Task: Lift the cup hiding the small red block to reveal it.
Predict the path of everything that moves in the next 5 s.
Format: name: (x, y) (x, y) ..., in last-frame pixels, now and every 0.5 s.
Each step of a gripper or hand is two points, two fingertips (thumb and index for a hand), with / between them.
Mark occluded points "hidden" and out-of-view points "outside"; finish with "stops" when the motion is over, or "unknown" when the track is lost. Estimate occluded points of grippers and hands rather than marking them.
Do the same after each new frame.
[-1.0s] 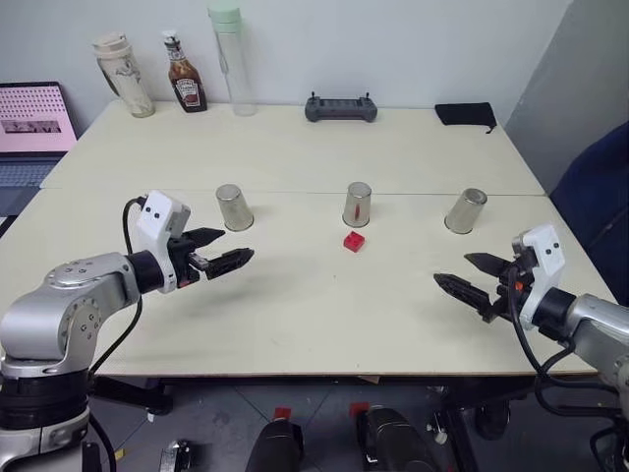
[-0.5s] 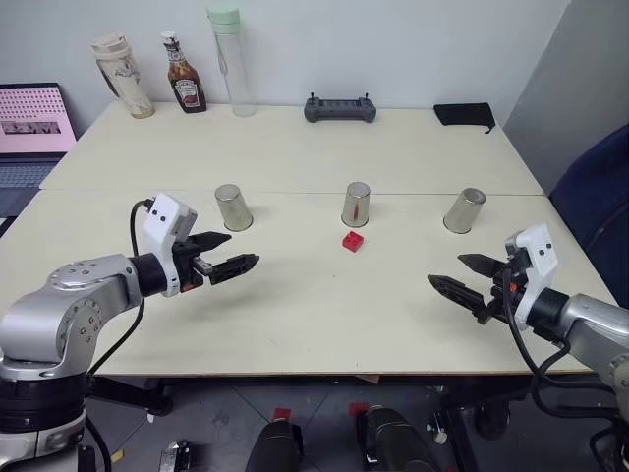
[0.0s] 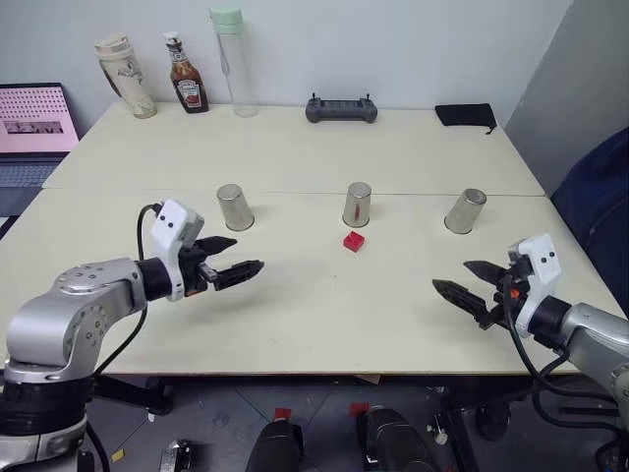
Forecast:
steel cup: (357, 205) (357, 205) (352, 206) (355, 226) (342, 207) (286, 193) (244, 206) (239, 208) (240, 207) (244, 207) (245, 204)
steel cup: (235, 207) (235, 207) (235, 207) (235, 207) (247, 208) (310, 213) (339, 207) (346, 206) stops
left gripper: (238, 241)/(264, 264) (242, 236)/(267, 261) (237, 234)/(263, 259) (240, 234)/(266, 259) (240, 231)/(266, 257) (241, 227)/(267, 253) (236, 225)/(263, 251) (207, 219)/(242, 235) (203, 206)/(244, 211) (218, 203)/(261, 206) (228, 201)/(260, 204)
right gripper: (463, 264)/(431, 280) (462, 261)/(431, 278) (465, 257)/(433, 273) (466, 254)/(434, 270) (465, 253)/(432, 269) (464, 252)/(432, 266) (462, 251)/(429, 266) (415, 254)/(388, 281) (384, 239)/(363, 275) (383, 239)/(360, 273) (386, 235)/(360, 268)
hand on the left: outside outside (365, 213)/(335, 207) (369, 235)/(338, 233) (355, 223)/(327, 216) (299, 210)/(272, 198) (267, 225)/(239, 198) (441, 174)/(413, 162) outside outside outside
hand on the right: outside outside outside outside (538, 184)/(527, 198) (355, 186)/(341, 202) (344, 199)/(315, 210) outside outside outside outside

